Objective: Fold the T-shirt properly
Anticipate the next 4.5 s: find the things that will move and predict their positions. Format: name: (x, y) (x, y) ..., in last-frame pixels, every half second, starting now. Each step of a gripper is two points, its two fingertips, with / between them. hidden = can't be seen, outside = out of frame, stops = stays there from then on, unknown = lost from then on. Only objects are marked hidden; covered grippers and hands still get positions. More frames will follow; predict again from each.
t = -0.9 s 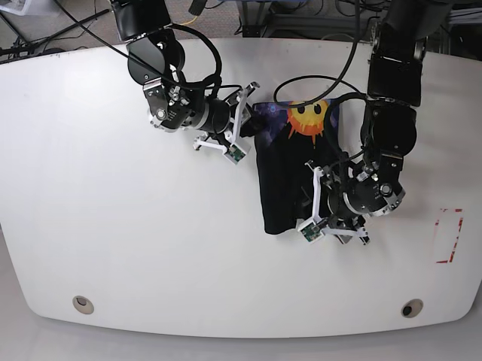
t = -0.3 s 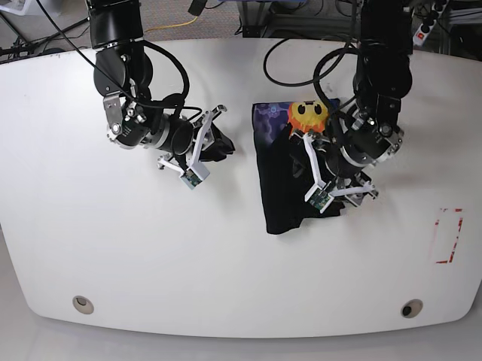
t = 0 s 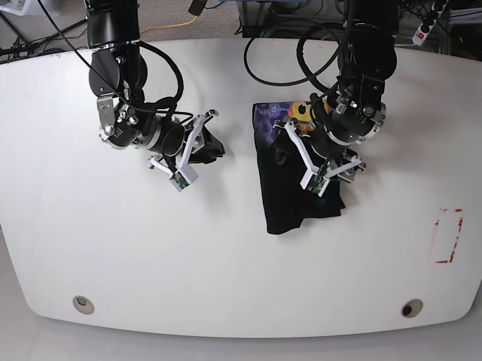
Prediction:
black T-shirt with sun print: (298, 165) (319, 171) (425, 156) (461, 144) (480, 122) stops
robot's left gripper: (315, 181)/(281, 165) (343, 165)/(312, 156) (456, 151)/(429, 138) outside/(464, 118) outside/(479, 107) (446, 173)/(416, 165) (398, 129)/(369, 121) (386, 44)/(357, 39) outside outside
robot's right gripper: (220, 155)/(213, 159) (203, 164)/(196, 167) (180, 172)/(173, 175) (174, 171)/(167, 174) (176, 170)/(169, 174) (164, 178)/(156, 182) (142, 117)/(134, 120) (135, 45)/(128, 47) outside outside

